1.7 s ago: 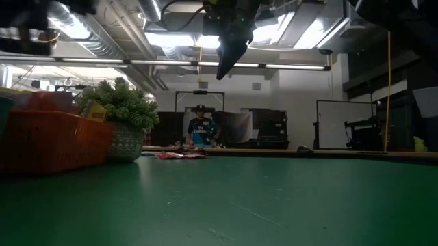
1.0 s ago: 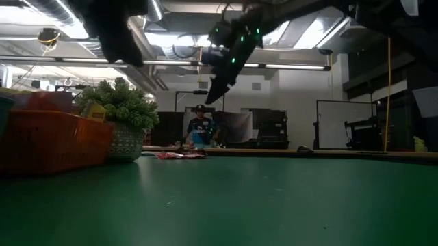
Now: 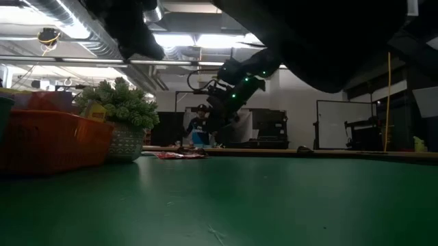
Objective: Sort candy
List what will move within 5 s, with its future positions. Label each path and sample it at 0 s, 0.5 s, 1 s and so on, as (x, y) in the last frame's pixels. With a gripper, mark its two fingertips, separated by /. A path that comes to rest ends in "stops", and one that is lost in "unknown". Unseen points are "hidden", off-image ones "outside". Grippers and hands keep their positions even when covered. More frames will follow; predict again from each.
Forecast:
robot's left gripper: (162, 57)/(162, 52) (171, 76)/(173, 73) (146, 121)/(150, 119) (146, 133)/(153, 131) (147, 137)/(154, 135) (147, 139)/(153, 138) (145, 149)/(151, 150) (146, 149)/(151, 149) (142, 151)/(147, 151) stops
robot's right gripper: (202, 129)/(207, 130) (199, 125)/(204, 128) (185, 107)/(189, 111) (156, 90)/(160, 94) (144, 81)/(148, 86) (164, 66)/(167, 72) (165, 59)/(168, 65) (165, 59)/(168, 66) (165, 59)/(168, 66) (163, 58)/(167, 64) (161, 55)/(165, 61)

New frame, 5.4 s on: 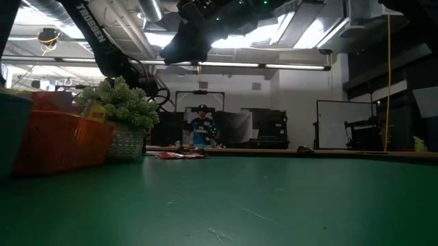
teal plastic bin: (11, 134) (14, 135) (14, 135) (14, 135) (17, 135) (27, 135) (39, 136) (43, 135) (47, 135) (51, 134) (54, 134)
white candy packet: (149, 154) (149, 154) (148, 154) (146, 155) (145, 155) (145, 156) (145, 156) (145, 156) (146, 156) (146, 155) (154, 144)
robot's left gripper: (143, 151)/(145, 152) (147, 150)/(148, 150) (146, 148)/(146, 148) (150, 146)/(155, 145) (150, 148)/(158, 149) (151, 151)/(159, 151) (148, 154)/(155, 155) (150, 154)/(156, 155) (151, 154)/(155, 155) (151, 153)/(156, 154) (160, 145)/(164, 144)

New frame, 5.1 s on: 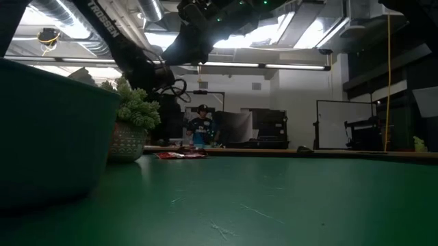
white candy packet: (156, 141) (165, 126) (149, 101) hidden hidden hidden hidden hidden hidden hidden hidden
robot's left gripper: (164, 141)/(168, 141) (161, 125)/(164, 124) (119, 100)/(120, 97) (118, 91)/(116, 87) (142, 68)/(141, 63) (103, 22)/(105, 14) outside outside outside (88, 62)/(90, 48) (103, 61)/(104, 48)
robot's right gripper: (163, 57)/(166, 63) (177, 54)/(180, 59) (202, 58)/(204, 62) (207, 62)/(208, 66) (216, 68)/(216, 72) (224, 74)/(223, 76) (219, 72)/(219, 74) (219, 72)/(219, 74) (200, 68)/(201, 68) (192, 114)/(197, 113) (167, 115)/(175, 117)

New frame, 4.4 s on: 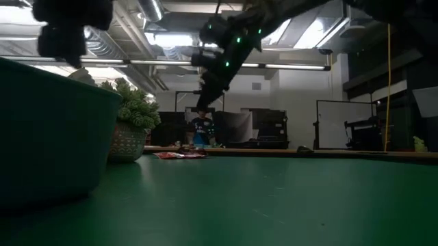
red candy packet: (172, 156) (172, 156) (172, 156) (172, 156) (172, 156) (178, 156) (185, 156) (191, 156) (192, 150) (188, 121) (152, 78)
shiny pink candy packet: (193, 156) (193, 156) (193, 156) (193, 156) (193, 156) (197, 156) (201, 156) (205, 156) stops
robot's left gripper: (79, 67)/(83, 54) (102, 60)/(103, 47) (104, 61)/(105, 48) (104, 61)/(105, 48) (104, 61)/(105, 48) (104, 61)/(105, 48) (104, 61)/(105, 48) (104, 61)/(105, 48) (104, 61)/(105, 48) (108, 48)/(107, 35) (112, 39)/(113, 29)
robot's right gripper: (196, 109)/(199, 107) (171, 114)/(178, 117) (162, 132)/(171, 132) (166, 149)/(175, 147) (167, 151)/(176, 148) (177, 159)/(182, 154) (193, 161)/(195, 158) (196, 162)/(197, 159) (196, 159)/(197, 159) (194, 123)/(194, 123) (137, 60)/(137, 60)

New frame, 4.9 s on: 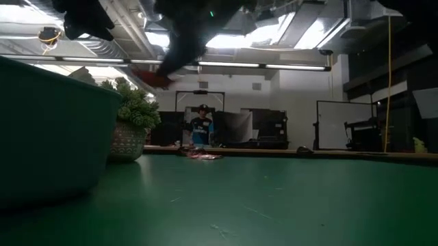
robot's left gripper: (112, 39)/(112, 29) (113, 40)/(114, 30) (113, 40)/(114, 30) (113, 40)/(114, 30) (113, 40)/(114, 30) (113, 40)/(114, 30) (114, 40)/(115, 30) (114, 40)/(115, 30) (116, 42)/(117, 34) (157, 60)/(160, 55) (178, 101)/(181, 99)
robot's right gripper: (156, 79)/(156, 79) outside outside outside outside outside (134, 17)/(138, 18) (192, 89)/(195, 89) (206, 128)/(210, 127) (197, 115)/(200, 115) (205, 68)/(207, 70)

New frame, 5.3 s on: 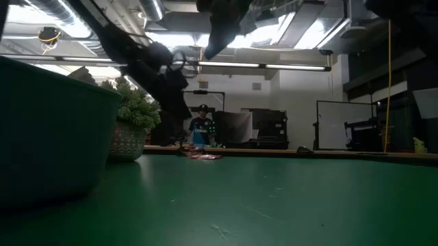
teal plastic bin: (54, 134) (54, 134) (56, 133) (58, 132) (62, 131) (62, 131) (63, 131) (66, 131) stops
dark brown candy packet: (192, 151) (192, 151) (192, 151) (192, 151) (192, 151) (192, 151) (192, 151) (192, 151) (194, 150) (198, 142) (192, 147)
robot's left gripper: (187, 119)/(191, 117) (186, 136)/(191, 134) (181, 144)/(185, 144) (180, 145)/(184, 145) (188, 144)/(191, 143) (199, 134)/(202, 134) (185, 146)/(189, 146) (182, 148)/(185, 149) (184, 148)/(184, 148) (190, 138)/(190, 138) (189, 134)/(189, 134)
robot's right gripper: (205, 56)/(207, 59) (218, 57)/(217, 61) (218, 57)/(217, 61) (217, 57)/(217, 61) (217, 57)/(217, 61) (218, 57)/(218, 61) (220, 57)/(219, 62) (220, 57)/(219, 62) (222, 54)/(221, 58) (235, 53)/(234, 57) (240, 62)/(240, 66)

